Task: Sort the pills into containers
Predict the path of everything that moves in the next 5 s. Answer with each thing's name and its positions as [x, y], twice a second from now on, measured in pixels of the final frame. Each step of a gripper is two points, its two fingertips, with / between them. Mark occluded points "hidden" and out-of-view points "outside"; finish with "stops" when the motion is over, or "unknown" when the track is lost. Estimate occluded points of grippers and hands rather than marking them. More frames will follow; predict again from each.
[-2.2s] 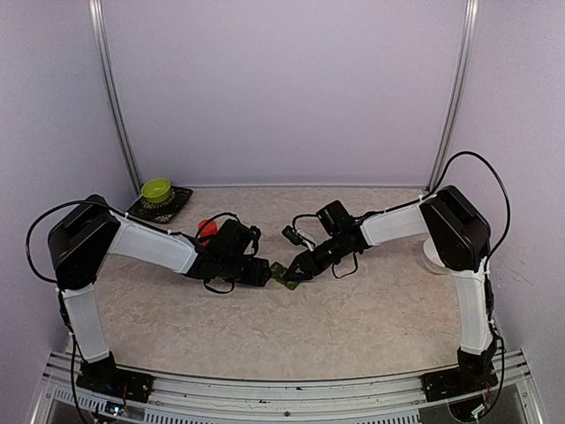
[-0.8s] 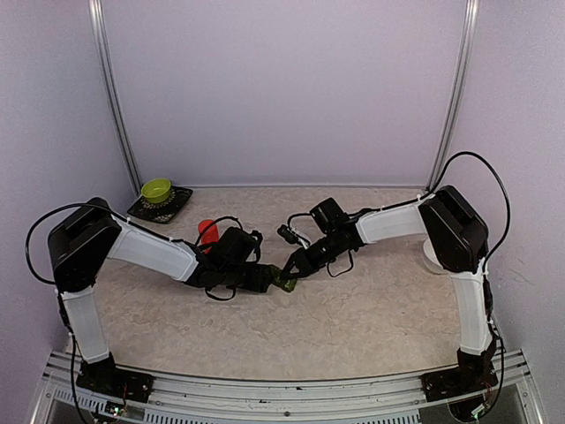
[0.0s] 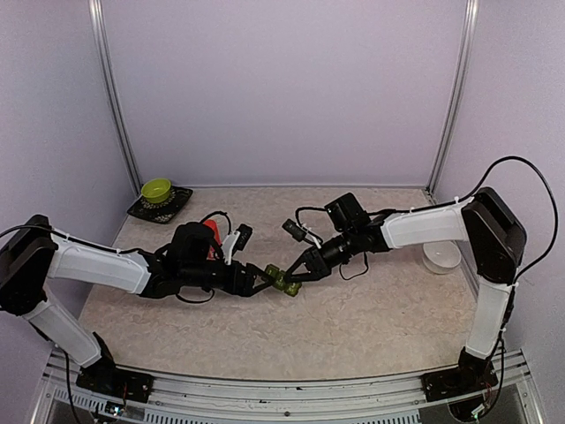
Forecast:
green pill organizer: [282, 280] [287, 283] [287, 286] [288, 287] [288, 283] [288, 282] [288, 282] [300, 285] [310, 289] [315, 305] [316, 312]
robot's left gripper: [256, 276]/[273, 281] [269, 278]/[279, 282] [276, 278]/[281, 281] [280, 281]/[282, 283] [281, 278]/[283, 280] [281, 277]/[283, 278] [279, 276]/[284, 280] [269, 269]/[270, 282] [282, 265]/[278, 295] [292, 268]/[282, 313] [302, 280]/[291, 318]
robot's right gripper: [285, 280]/[287, 278] [290, 284]/[290, 281] [291, 285]/[290, 283] [292, 286]/[290, 284] [293, 289]/[289, 282] [291, 288]/[289, 285] [290, 290]/[289, 289] [304, 298]/[302, 297] [313, 296]/[308, 296] [321, 315]/[316, 316] [321, 322]/[317, 323]

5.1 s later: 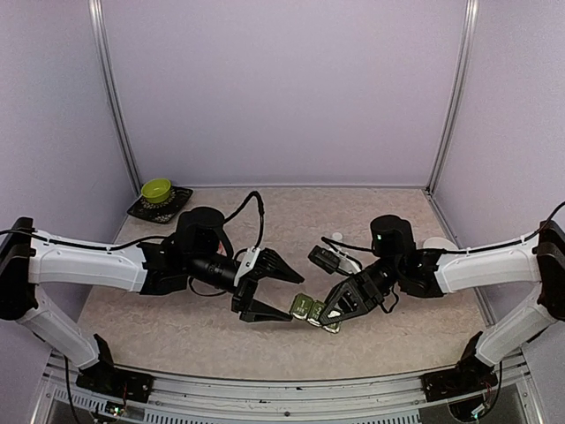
robot's left gripper: [302, 282]/[291, 319] [303, 292]/[292, 322] stops

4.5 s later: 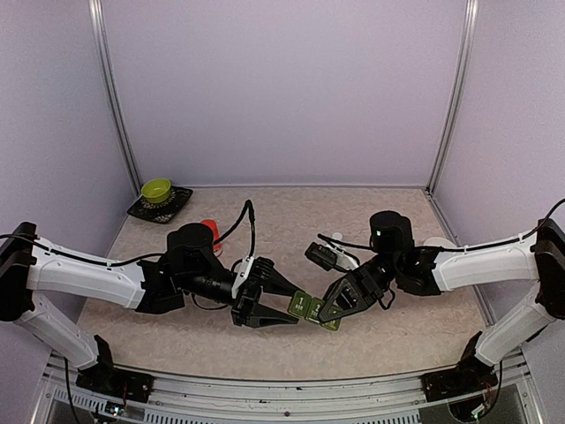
robot's left gripper: [303, 296]/[297, 321] [303, 296]/[297, 320] [300, 295]/[295, 316] [300, 294]/[294, 318] [302, 296]/[297, 316] [304, 291]/[299, 316] [304, 294]/[300, 314] [304, 294]/[299, 318] [307, 299]/[303, 318] [309, 291]/[302, 324] [308, 282]/[304, 319]

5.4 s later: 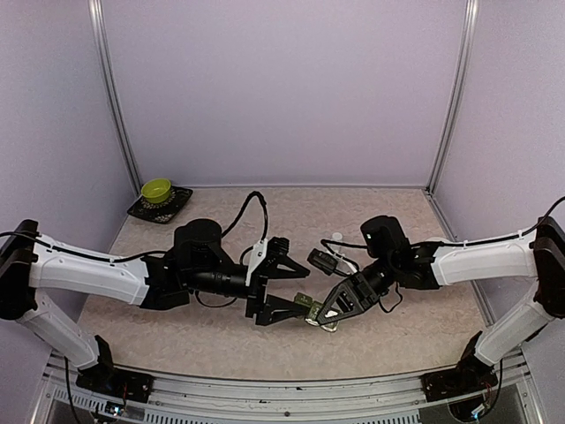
green pill organizer: [315, 313] [315, 313] [315, 314] [313, 310] [310, 306] stops
robot's left gripper: [308, 273]/[308, 309] [304, 255]/[312, 286] [301, 256]/[310, 282] [299, 263]/[307, 285] [270, 227]/[287, 249] [278, 262]/[289, 281] [290, 287]/[297, 301] [296, 298]/[300, 305] [300, 298]/[303, 306] [302, 305]/[305, 310] [304, 306]/[306, 309]

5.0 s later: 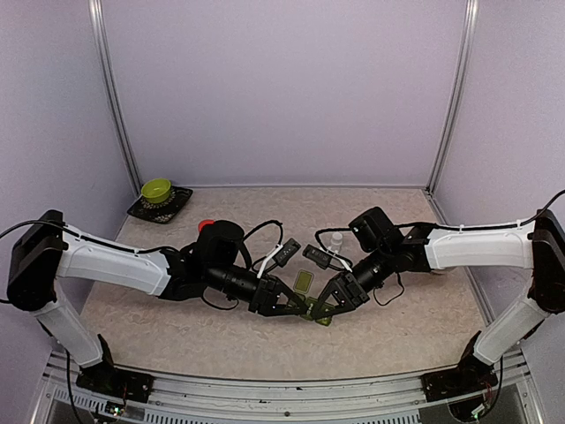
green pill organizer: [309, 304] [300, 293] [286, 278] [295, 270] [286, 264] [292, 269] [295, 277] [299, 283] stops
robot's left gripper: [304, 307]/[306, 310] [296, 296]/[299, 299] [278, 268]/[283, 268] [285, 264]/[289, 263] [274, 261]/[280, 258] [274, 268]/[283, 263] [279, 288]/[290, 284] [291, 300]/[303, 297] [280, 291]/[295, 286] [262, 272]/[279, 268] [250, 272]/[274, 267]
robot's right gripper: [313, 315]/[313, 313] [320, 296]/[321, 293] [333, 268]/[343, 264] [336, 278]/[348, 274] [336, 281]/[349, 278] [335, 281]/[348, 278] [332, 283]/[347, 280] [326, 294]/[342, 294] [309, 285]/[327, 287] [292, 274]/[310, 276] [303, 279]/[325, 278]

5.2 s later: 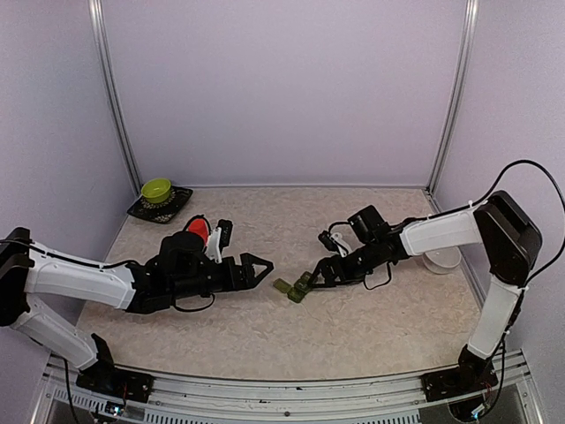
small white pill bottle: [336, 243] hidden hidden [336, 243] [336, 243] [336, 243] [335, 243] [333, 245] [332, 257] [332, 280] [334, 283]
robot's left gripper: [247, 270]/[272, 266] [242, 267]/[267, 263] [240, 266]/[266, 263] [243, 233]/[274, 231] [238, 234]/[268, 231] [236, 236]/[264, 233] [234, 237]/[263, 234] [235, 242]/[264, 240] [245, 243]/[275, 243] [261, 244]/[292, 250] [289, 241]/[318, 256]
robot's right gripper: [308, 285]/[330, 283] [290, 292]/[309, 288] [282, 295]/[301, 290] [320, 267]/[339, 260] [341, 258]/[361, 247] [329, 241]/[346, 233] [331, 250]/[342, 245] [330, 249]/[337, 246] [331, 262]/[338, 257] [332, 289]/[339, 283] [335, 288]/[353, 273]

